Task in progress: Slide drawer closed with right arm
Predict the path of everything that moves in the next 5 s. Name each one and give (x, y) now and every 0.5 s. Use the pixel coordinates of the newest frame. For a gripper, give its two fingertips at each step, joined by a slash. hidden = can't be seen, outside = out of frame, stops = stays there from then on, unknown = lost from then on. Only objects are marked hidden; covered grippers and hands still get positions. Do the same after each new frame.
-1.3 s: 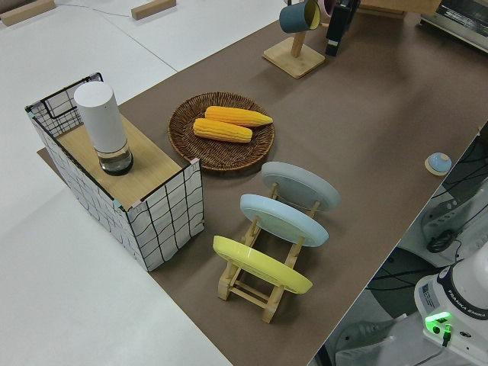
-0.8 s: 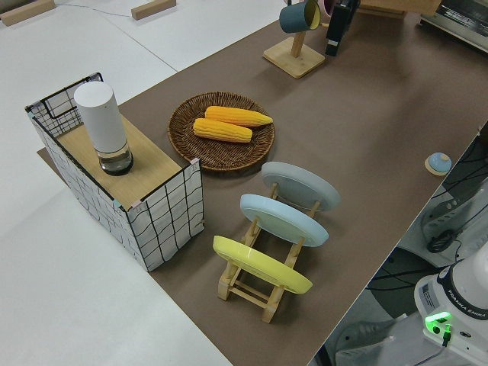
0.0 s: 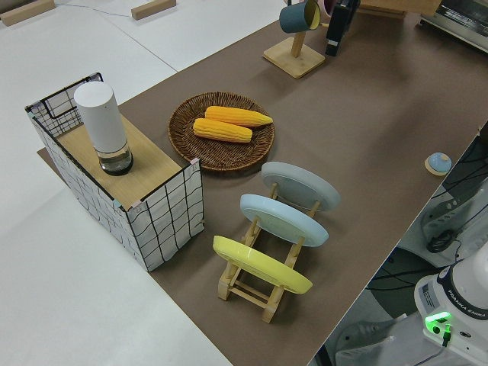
right gripper: outside outside outside (414, 5)/(418, 6) (404, 11)/(408, 12) (397, 12)/(400, 13) (393, 3)/(396, 4) outside outside outside outside

